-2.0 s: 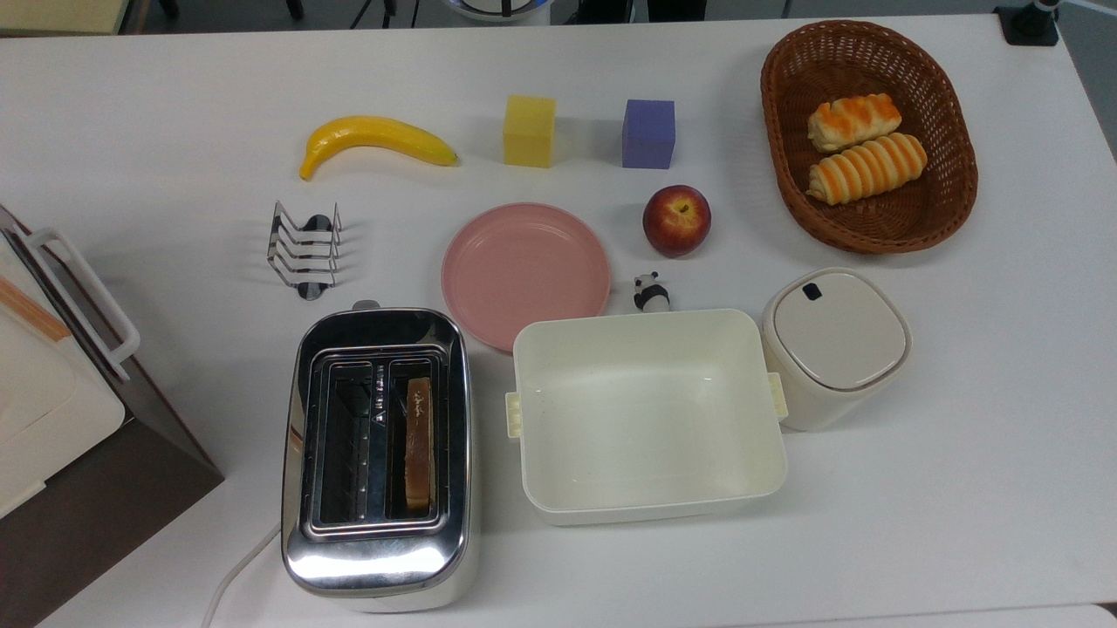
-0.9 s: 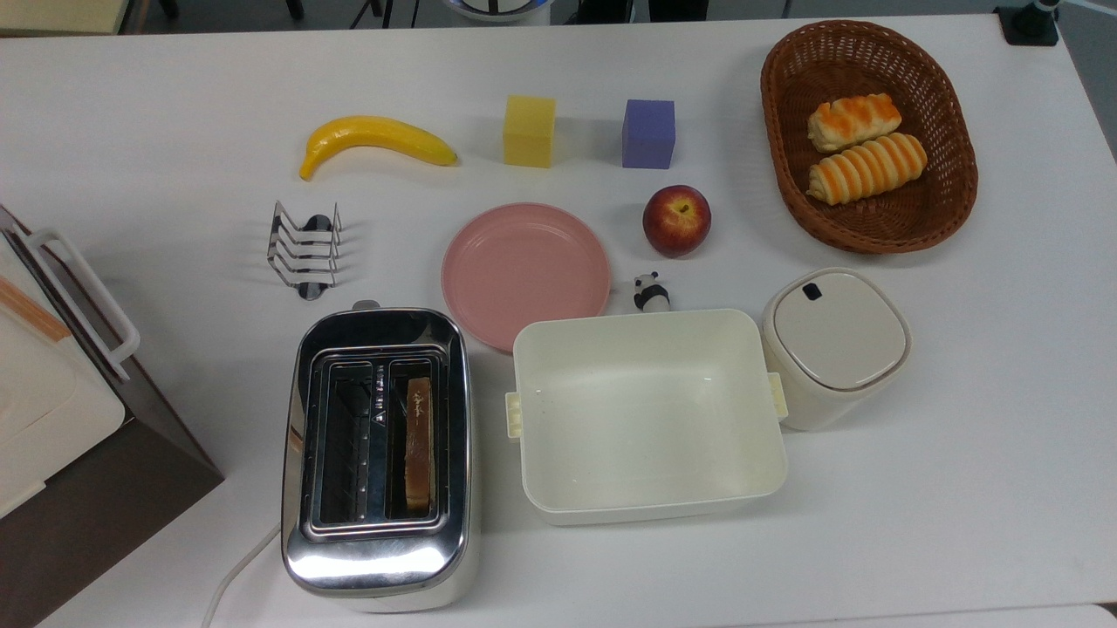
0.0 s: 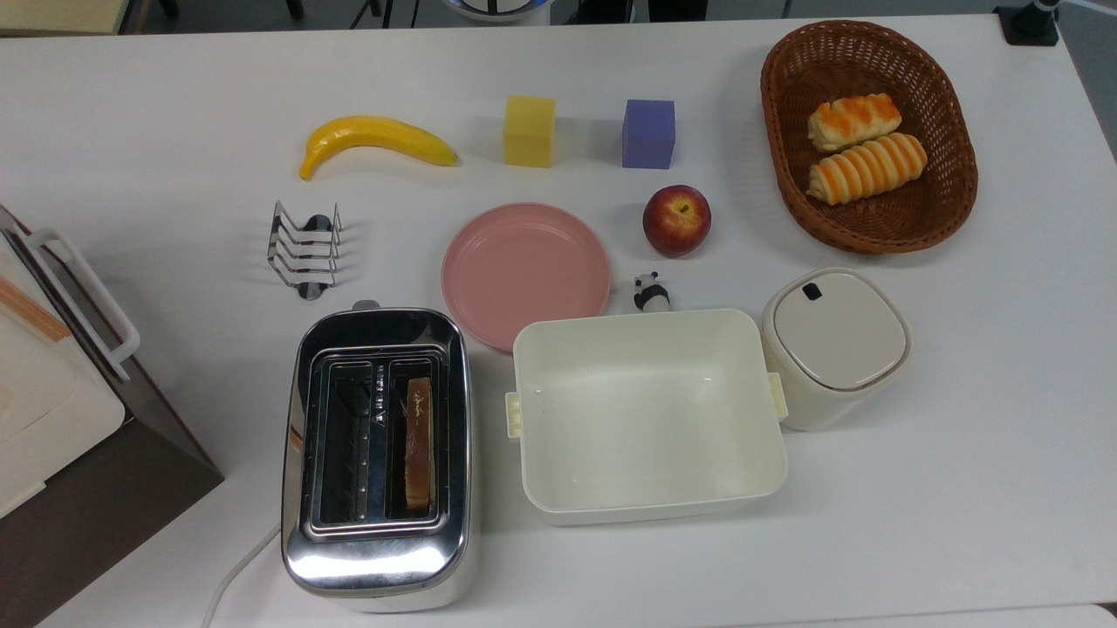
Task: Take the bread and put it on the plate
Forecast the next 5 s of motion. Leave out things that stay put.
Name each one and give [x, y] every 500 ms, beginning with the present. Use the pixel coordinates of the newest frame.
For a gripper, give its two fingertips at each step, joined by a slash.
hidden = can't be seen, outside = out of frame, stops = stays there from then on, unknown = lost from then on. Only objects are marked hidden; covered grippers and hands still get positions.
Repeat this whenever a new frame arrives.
gripper: [382, 11]/[487, 9] [382, 11]/[487, 10] [383, 13]/[487, 12] [379, 17]/[483, 17] [378, 25]/[481, 24] [363, 60]/[468, 61] [347, 154]/[450, 158] [324, 188]/[429, 194] [331, 243]/[434, 249] [330, 254]/[435, 260] [333, 264]/[436, 270]

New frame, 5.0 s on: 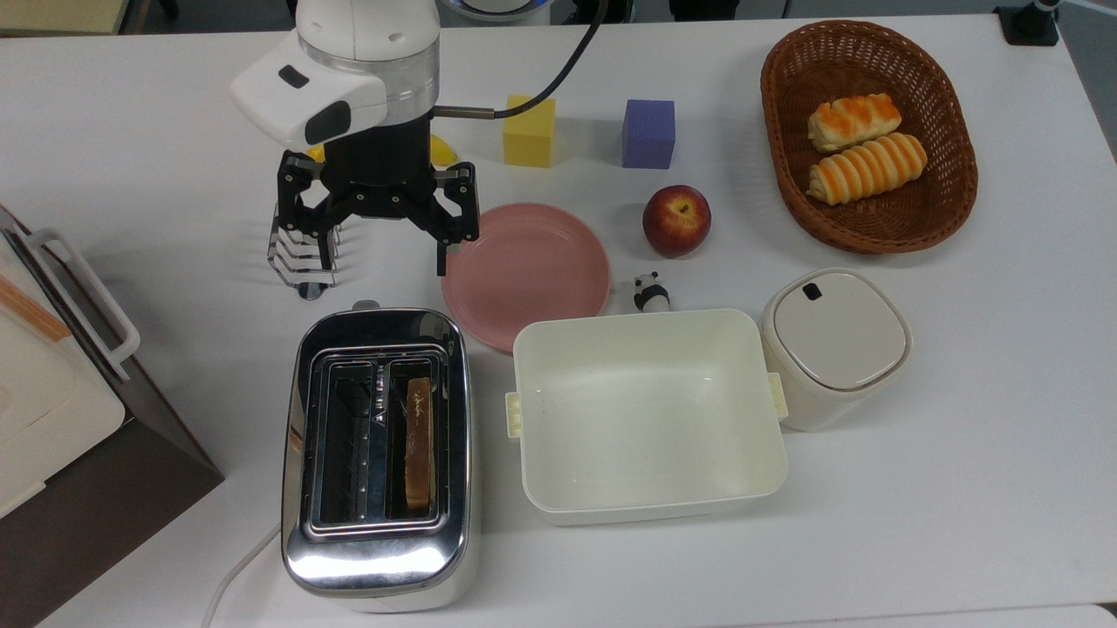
gripper: [333, 263]/[436, 270] [329, 288]/[435, 294] [332, 322]/[437, 327] [348, 339]/[454, 338] [369, 352]/[472, 349] [361, 357]/[465, 354] [363, 372]/[463, 370] [365, 375]/[455, 373] [352, 380]/[440, 378] [393, 388]/[402, 388] [360, 385]/[434, 381]

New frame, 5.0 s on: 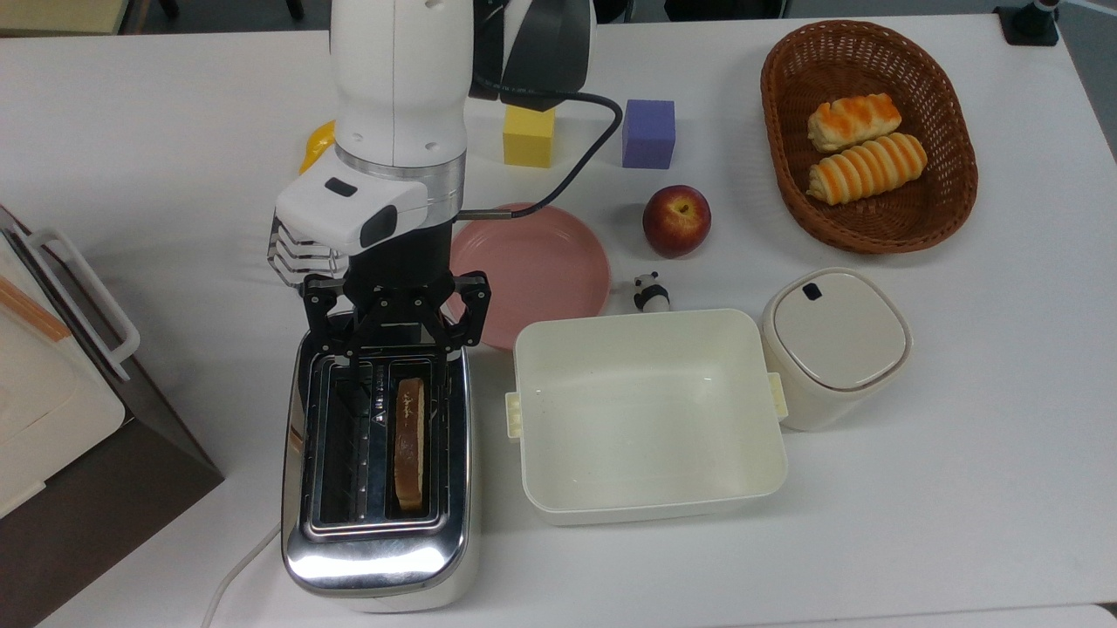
slice of bread: [410, 443] [408, 443] [408, 443] [403, 445] [407, 440] [426, 402] [423, 360] [420, 298] [423, 221] [416, 145] [424, 131]
gripper: [359, 384]/[435, 381] [343, 389]/[427, 386] [360, 405]/[433, 401] [391, 410]/[403, 409] [390, 408]/[401, 406] [419, 343]/[430, 342] [411, 308]/[422, 307] [398, 238]/[411, 237] [405, 179]/[417, 178] [390, 73]/[401, 71] [403, 85]/[413, 82]

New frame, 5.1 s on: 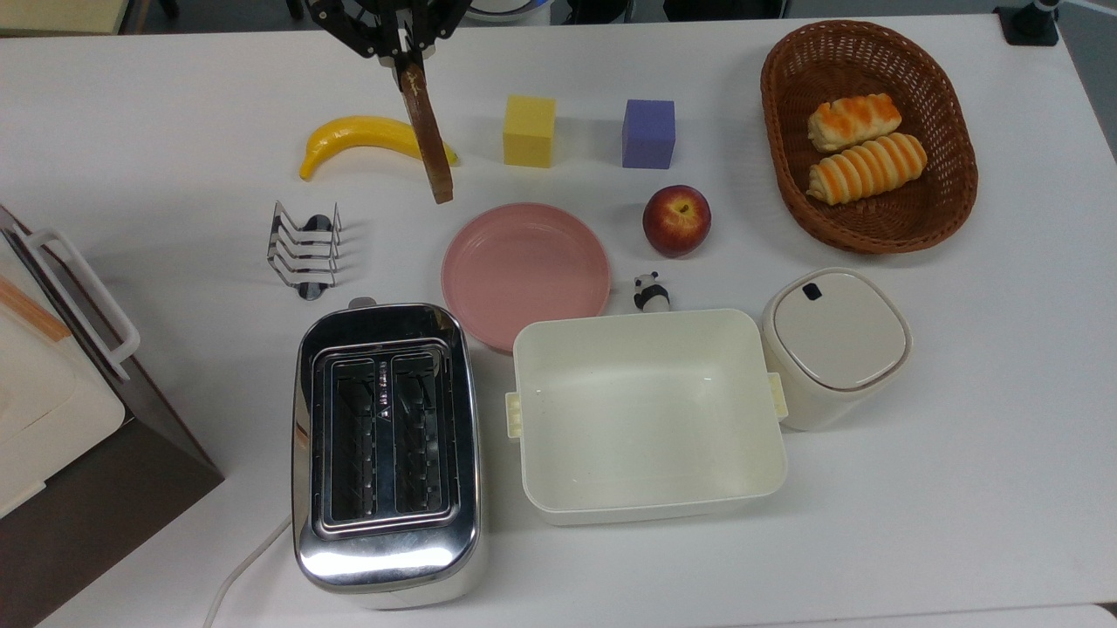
slice of bread: [426, 129] [480, 130] [505, 147] [512, 149] [519, 152] [537, 164] [551, 172] [549, 181] [548, 196] [549, 219] [548, 235]
gripper: [404, 85]/[414, 82] [464, 86]/[474, 83] [489, 106]/[498, 103] [497, 108]/[506, 104] [502, 110]/[511, 106] [525, 128]/[534, 124] [538, 135]/[547, 131] [538, 136]/[547, 132] [537, 151]/[546, 147] [543, 190]/[551, 186] [539, 204]/[547, 200]

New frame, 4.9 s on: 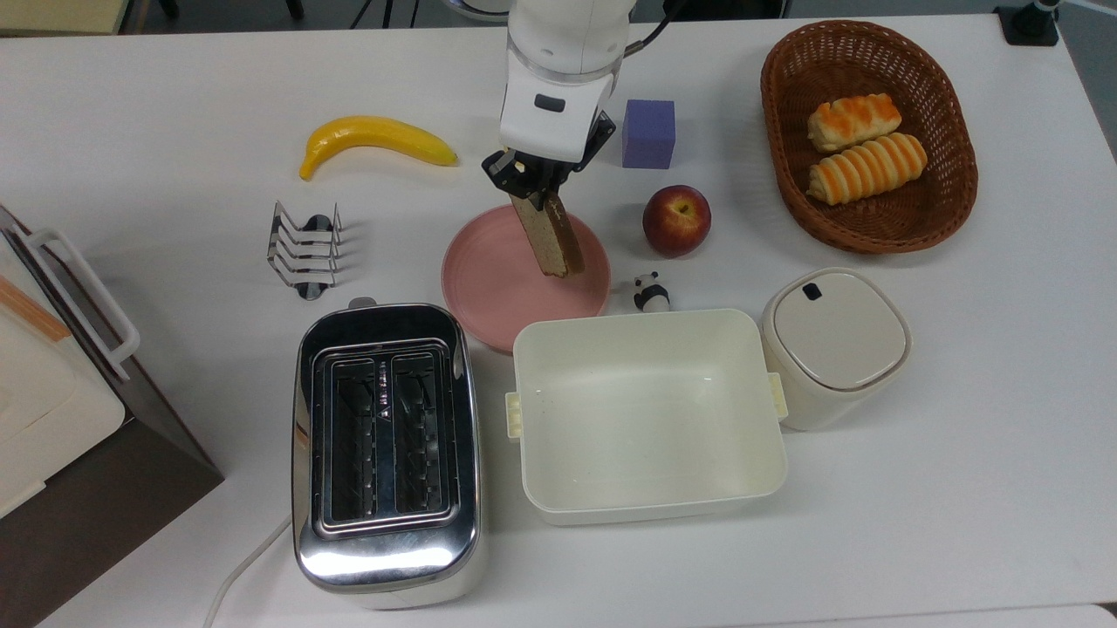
slice of bread: [548, 234] [547, 237] [547, 240] [529, 236] [514, 259] [520, 291] stops
gripper: [540, 203]/[548, 200] [539, 204]/[547, 201] [539, 210]/[547, 206] [531, 213]/[556, 201] [510, 217]/[577, 187] [509, 215]/[579, 184] [474, 149]/[563, 124] [378, 31]/[486, 19] outside outside outside

